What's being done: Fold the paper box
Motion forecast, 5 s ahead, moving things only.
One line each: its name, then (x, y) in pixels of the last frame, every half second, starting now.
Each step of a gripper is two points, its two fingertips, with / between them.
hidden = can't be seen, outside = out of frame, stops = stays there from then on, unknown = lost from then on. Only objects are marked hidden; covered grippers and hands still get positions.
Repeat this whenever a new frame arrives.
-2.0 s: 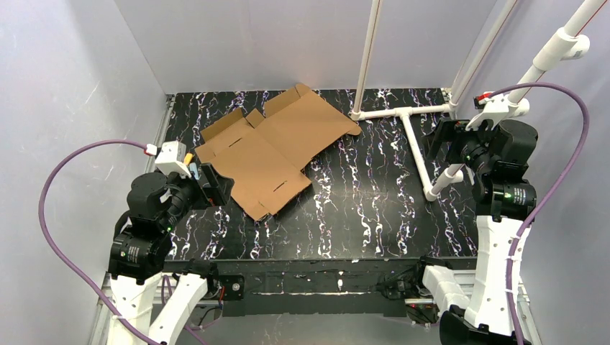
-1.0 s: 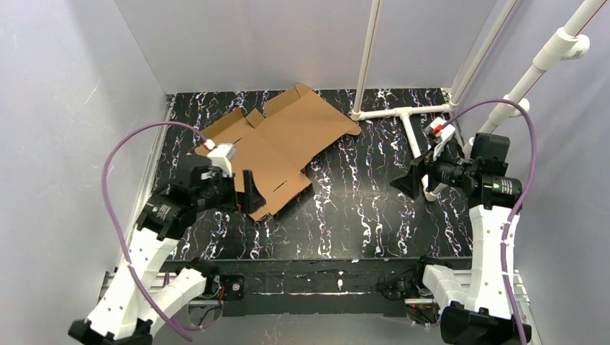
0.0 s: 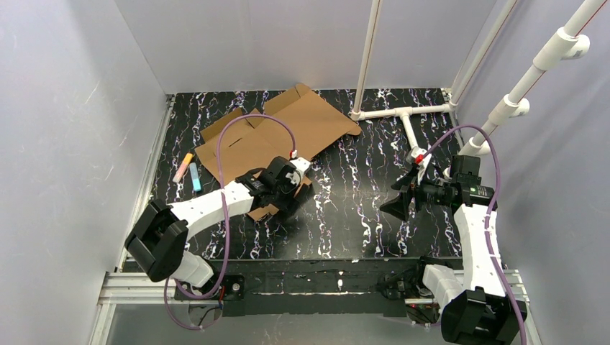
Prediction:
brown cardboard box: (272, 151) (273, 151) (290, 171) (305, 182) (305, 182) (305, 182) (308, 184) (307, 187) (301, 190) (302, 180) (301, 186)
robot's left gripper: (283, 196)/(296, 206) (292, 204)/(292, 204) (326, 204)/(326, 204) (315, 199)/(340, 209) (225, 158)/(252, 159) (235, 170)/(254, 170) (236, 176)/(253, 175) (247, 186)/(247, 186) (239, 199)/(239, 199) (246, 210)/(246, 210) (242, 219)/(259, 208)
robot's right gripper: (380, 206)/(391, 186) (380, 205)/(391, 185) (380, 205)/(392, 185) (384, 203)/(399, 186) (368, 210)/(382, 192) (364, 201)/(380, 188) (358, 200)/(378, 197) (362, 202)/(368, 202) (366, 194)/(367, 194) (362, 172)/(363, 171) (356, 173)/(371, 159)

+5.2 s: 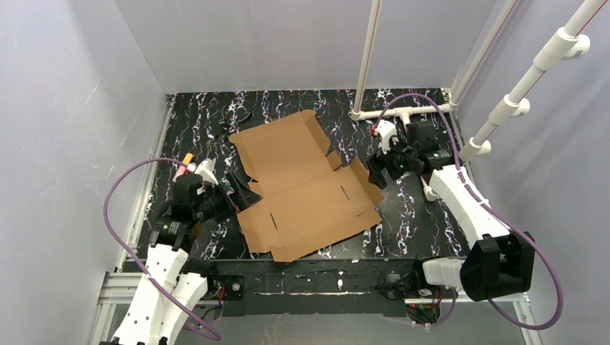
brown cardboard box: (300, 189) (300, 189) (300, 189) (297, 186) (298, 186) (310, 193) (313, 191) (319, 190) stops
robot's left gripper: (241, 205)/(260, 197) (235, 183)/(254, 173) (241, 170)/(253, 159) (249, 166)/(249, 166) (249, 159)/(249, 159) (263, 165)/(263, 165) (264, 166)/(264, 166) (238, 138)/(258, 147) (269, 119)/(284, 137) (277, 124)/(286, 137) (287, 139)/(287, 139)
robot's right gripper: (369, 179)/(387, 162) (364, 204)/(376, 186) (362, 202)/(374, 184) (362, 202)/(374, 184) (366, 189)/(378, 171) (353, 164)/(364, 152) (344, 146)/(346, 145) (345, 138)/(345, 137) (343, 140)/(343, 140) stops

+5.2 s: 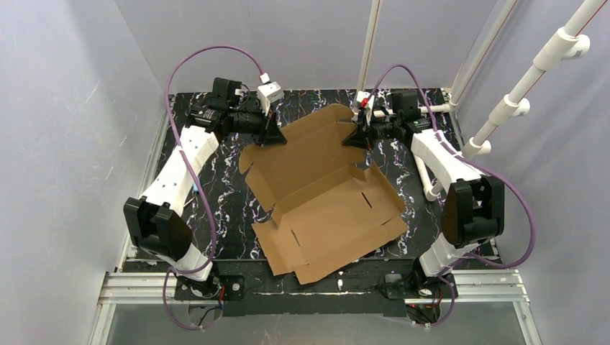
brown cardboard box: (320, 194) (304, 191) (304, 190) (304, 186) (304, 183) (304, 179) (304, 183) (303, 187) (305, 193) (307, 191) (311, 190)
robot's left gripper: (286, 139)/(286, 139) (265, 147)/(265, 147) (267, 147)/(267, 147) (273, 144)/(273, 144) (271, 141)/(271, 141) (270, 134)/(270, 134) (271, 134)/(271, 134) (273, 137)/(273, 137) (273, 150)/(273, 150) (274, 143)/(274, 143) (280, 144)/(280, 144)
robot's right gripper: (342, 143)/(342, 141) (352, 149)/(364, 125) (361, 172)/(373, 157) (358, 168)/(365, 159) (361, 164)/(361, 163) (361, 157)/(361, 157) (355, 165)/(355, 165) (351, 161)/(351, 161) (351, 170)/(351, 170) (350, 179)/(354, 169) (344, 179)/(351, 165)

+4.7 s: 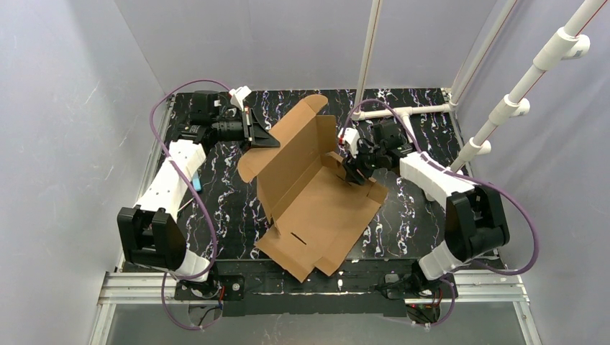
brown cardboard box: (309, 190) (313, 191) (315, 192) (315, 192) (315, 194) (314, 192) (314, 192) (314, 192) (313, 168) (306, 161) (309, 173)
robot's left gripper: (279, 144)/(279, 144) (283, 145)/(283, 145) (285, 144)/(285, 144) (286, 146)/(286, 146) (285, 148)/(285, 148) (283, 144)/(283, 144) (283, 144)/(283, 144) (282, 143)/(282, 143) (271, 115)/(271, 115) (265, 116)/(268, 118) (262, 129)/(271, 138)
robot's right gripper: (345, 179)/(352, 166) (341, 174)/(350, 161) (339, 175)/(348, 165) (341, 169)/(353, 158) (354, 164)/(362, 156) (357, 164)/(363, 159) (352, 172)/(364, 157) (340, 145)/(349, 124) (327, 112)/(327, 112) (326, 122)/(326, 122) (327, 125)/(327, 125)

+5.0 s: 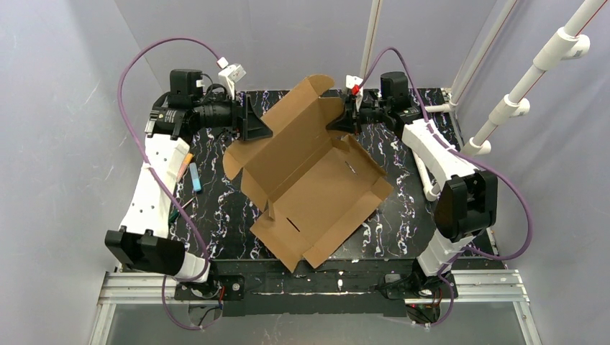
brown cardboard box: (309, 173) (313, 174) (314, 174) (314, 173) (314, 173) (314, 169) (308, 158) (304, 160) (305, 160) (305, 159) (306, 146)
robot's left gripper: (262, 125)/(271, 132) (263, 133)/(272, 144) (249, 130)/(264, 141) (252, 132)/(266, 141) (260, 140)/(267, 144) (263, 137)/(263, 137) (259, 128)/(259, 128) (258, 130)/(258, 130) (260, 131)/(260, 131) (259, 129)/(259, 129) (266, 119)/(266, 119)
robot's right gripper: (327, 126)/(327, 125) (327, 123)/(327, 123) (329, 123)/(329, 123) (330, 124)/(330, 124) (330, 124)/(330, 124) (330, 125)/(331, 123) (340, 134)/(348, 115) (361, 142)/(374, 123) (358, 145)/(366, 133) (364, 135)/(364, 135) (361, 133)/(361, 133)

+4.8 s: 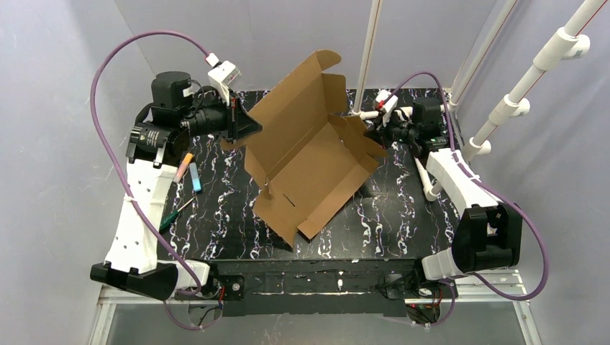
brown cardboard box: (306, 150) (307, 141) (307, 144) (307, 153) (308, 158) (311, 170) (320, 181) (321, 176) (318, 170) (314, 163) (306, 135)
robot's left gripper: (261, 124)/(261, 124) (272, 115)/(272, 115) (283, 118)/(283, 118) (292, 130)/(292, 130) (294, 133)/(294, 133) (295, 141)/(295, 141) (294, 147)/(294, 147) (289, 146)/(289, 146) (281, 126)/(281, 126) (280, 126)/(280, 126) (271, 111)/(271, 111)
robot's right gripper: (364, 132)/(364, 132) (360, 130)/(360, 130) (358, 134)/(358, 134) (359, 144)/(359, 144) (359, 147)/(359, 147) (356, 153)/(358, 152) (351, 172)/(357, 162) (361, 155)/(369, 142) (359, 162)/(371, 147) (359, 142)/(369, 132) (356, 128)/(356, 128)

